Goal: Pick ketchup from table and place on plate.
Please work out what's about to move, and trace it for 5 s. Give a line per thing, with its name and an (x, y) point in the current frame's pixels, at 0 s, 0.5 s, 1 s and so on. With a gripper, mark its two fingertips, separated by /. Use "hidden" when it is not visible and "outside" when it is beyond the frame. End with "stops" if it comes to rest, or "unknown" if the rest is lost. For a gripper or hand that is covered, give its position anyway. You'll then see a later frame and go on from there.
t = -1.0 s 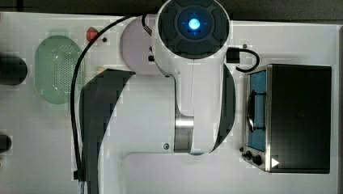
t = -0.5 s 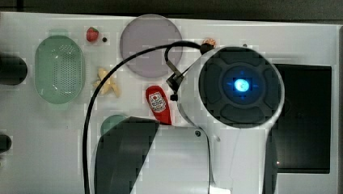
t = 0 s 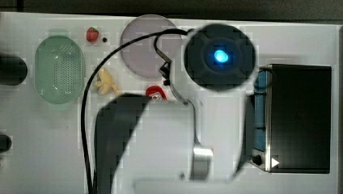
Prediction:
red ketchup bottle: (159, 107) hidden hidden (159, 107) hidden hidden hidden hidden hidden hidden (156, 46)
gripper: (201, 101)/(173, 78) (181, 101)/(152, 94) (179, 101)/(152, 102) (178, 103)/(154, 105) (172, 111)/(150, 113) (170, 109)/(149, 112) (169, 112)/(153, 114) (171, 113)/(153, 115) (167, 81)/(144, 84) (162, 46)/(139, 49) (165, 42)/(147, 43)

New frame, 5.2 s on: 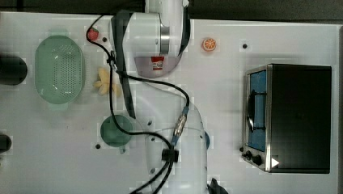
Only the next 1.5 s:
red ketchup bottle: (156, 46) (155, 53) (154, 56) (154, 56)
gripper: (167, 43)/(150, 44) (167, 53)/(150, 54) (169, 49)/(147, 47) (175, 40)/(152, 26)

